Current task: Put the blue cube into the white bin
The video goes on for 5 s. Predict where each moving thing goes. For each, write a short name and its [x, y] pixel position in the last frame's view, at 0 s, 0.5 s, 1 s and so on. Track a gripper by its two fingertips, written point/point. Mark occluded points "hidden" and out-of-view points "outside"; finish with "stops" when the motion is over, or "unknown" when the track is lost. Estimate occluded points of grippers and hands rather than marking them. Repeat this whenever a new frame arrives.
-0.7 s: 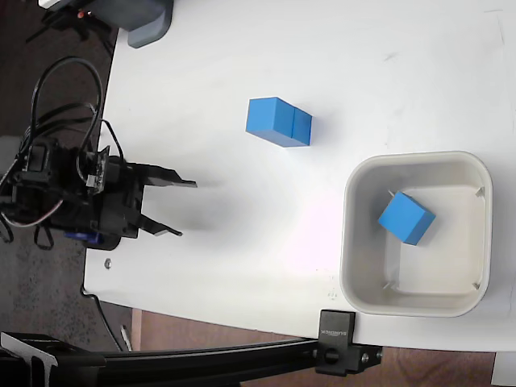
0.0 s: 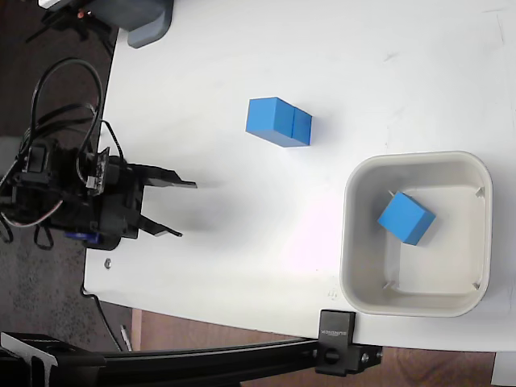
black robot gripper: [197, 185]/[182, 235] [201, 178]/[186, 232] [222, 151]/[206, 209] [255, 106]/[239, 163] [266, 87]/[251, 142] [269, 84]/[255, 140] [270, 85]/[256, 140] [273, 88]/[260, 142] [276, 92]/[264, 143] [278, 95]/[269, 142] [274, 93]/[270, 133]

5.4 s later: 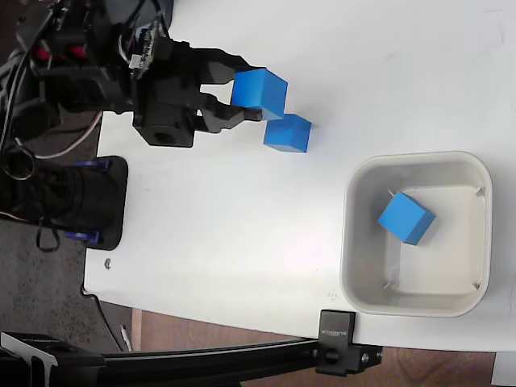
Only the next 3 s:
blue cube: [259, 94] [336, 166] [404, 223] [436, 224] [456, 225] stops
black robot gripper: [266, 70]/[262, 115] [314, 128]/[304, 192] [337, 175]/[322, 251] [258, 179]/[244, 241] [203, 185]/[188, 236] [197, 187]/[182, 237] [196, 186]/[181, 236]

